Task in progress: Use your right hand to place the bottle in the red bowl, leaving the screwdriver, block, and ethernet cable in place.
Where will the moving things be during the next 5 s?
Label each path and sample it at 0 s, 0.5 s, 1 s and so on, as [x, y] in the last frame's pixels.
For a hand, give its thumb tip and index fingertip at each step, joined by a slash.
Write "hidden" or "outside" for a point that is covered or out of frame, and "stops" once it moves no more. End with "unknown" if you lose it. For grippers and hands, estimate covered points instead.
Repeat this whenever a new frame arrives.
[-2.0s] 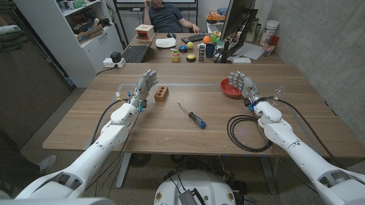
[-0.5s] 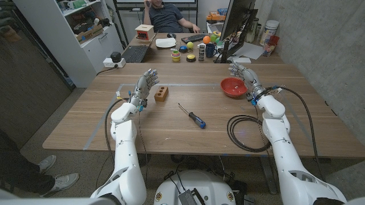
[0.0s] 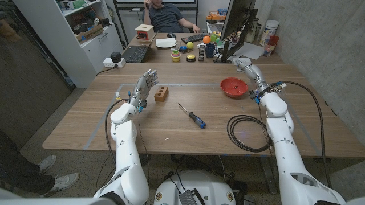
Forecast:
right robot hand: [236, 63]/[233, 59] [238, 62]/[235, 58] [242, 64]/[244, 58] [248, 65]/[257, 60] [258, 68]/[272, 64] [267, 72]/[283, 69] [271, 77]/[289, 75] [273, 82]/[292, 81] [273, 87]/[294, 87] [271, 90]/[287, 89] [271, 94]/[282, 89]

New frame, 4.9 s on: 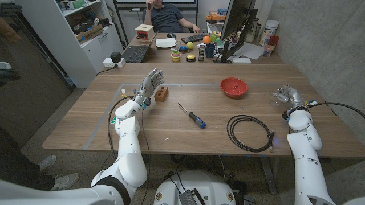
clear bottle: [279, 96] [278, 96] [277, 95] [276, 89] [271, 83] [264, 79] [257, 77] [251, 74] [244, 73] [237, 73] [234, 74]
left robot hand: [156, 69]/[162, 71] [156, 69]/[162, 71] [156, 69]/[163, 71] [155, 68]/[162, 71] [154, 68]/[160, 71] [152, 69]/[159, 71] [151, 69]/[158, 71] [149, 69]/[156, 71] stops
right robot hand: [272, 94]/[282, 89] [269, 95]/[281, 88] [267, 93]/[278, 86] [265, 87]/[275, 80] [260, 81]/[270, 74] [253, 77]/[263, 70] [247, 75]/[257, 68] [241, 73]/[250, 66] [234, 72]/[243, 64] [228, 71]/[236, 63] [224, 72]/[233, 64]

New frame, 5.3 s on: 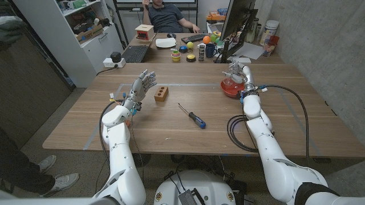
clear bottle: [232, 74] [232, 77] [232, 79] [232, 80] [232, 82] stops
right robot hand: [222, 72]/[231, 65] [222, 76]/[231, 68] [222, 78]/[231, 70] [223, 79]/[230, 71] [224, 77]/[231, 72] [224, 74]/[231, 72] [224, 73]/[232, 70] [224, 70]/[232, 66] [223, 67]/[231, 63] [223, 64]/[231, 58] [222, 60]/[230, 54]

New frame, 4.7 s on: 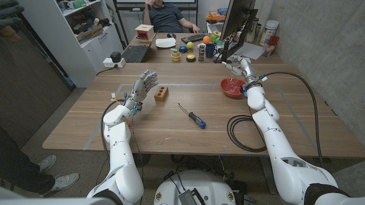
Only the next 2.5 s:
right robot hand: [222, 63]/[230, 57] [221, 57]/[230, 52] [220, 52]/[230, 46] [219, 47]/[229, 40] [218, 42]/[229, 35] [216, 36]/[230, 30]

